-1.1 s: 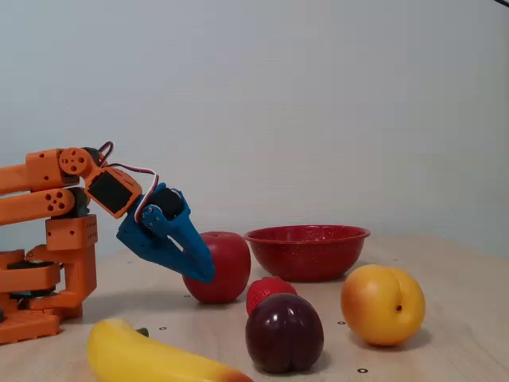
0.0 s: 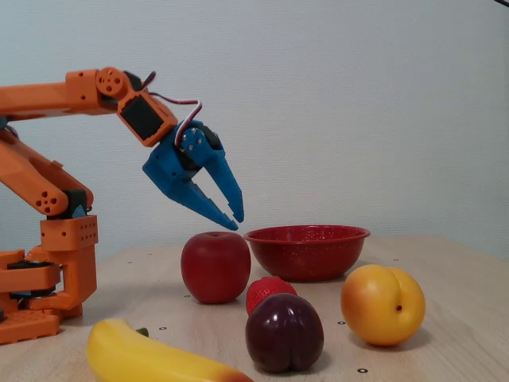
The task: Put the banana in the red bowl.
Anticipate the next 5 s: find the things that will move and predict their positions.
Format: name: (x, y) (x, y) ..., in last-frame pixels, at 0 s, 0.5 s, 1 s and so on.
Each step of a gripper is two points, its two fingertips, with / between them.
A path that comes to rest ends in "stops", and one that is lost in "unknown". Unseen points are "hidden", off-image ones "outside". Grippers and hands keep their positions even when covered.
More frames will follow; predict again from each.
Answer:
yellow banana: (156, 367) (156, 367) (156, 367) (156, 367) (150, 368) (134, 371) (129, 336) (189, 242) (288, 148) (321, 141) (309, 197)
blue robot gripper: (236, 230)/(242, 221) (208, 239)/(216, 232) (118, 288)/(153, 279) (79, 325)/(163, 304) (72, 356)/(172, 329) (76, 378)/(160, 361) (77, 343)/(150, 324) (139, 258)/(202, 234) (243, 180)/(285, 146) (283, 170)/(314, 137) (272, 214)/(305, 191)

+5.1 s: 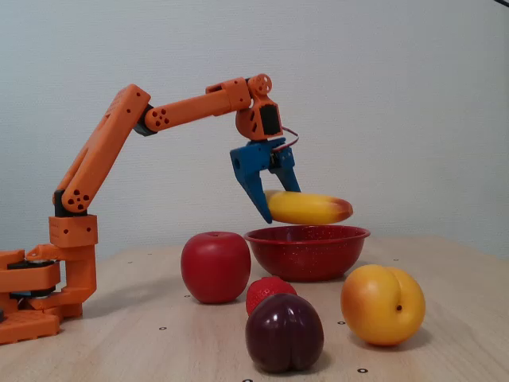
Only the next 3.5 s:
yellow banana: (306, 208) (309, 218) (312, 222) (316, 226) (320, 230) (318, 230) (323, 229) (322, 229)
blue robot gripper: (270, 223)/(303, 202) (270, 231)/(302, 213) (252, 213)/(275, 198) (233, 195)/(248, 184) (214, 177)/(220, 169) (205, 257)/(209, 251) (209, 283)/(213, 278) (209, 283)/(213, 278)

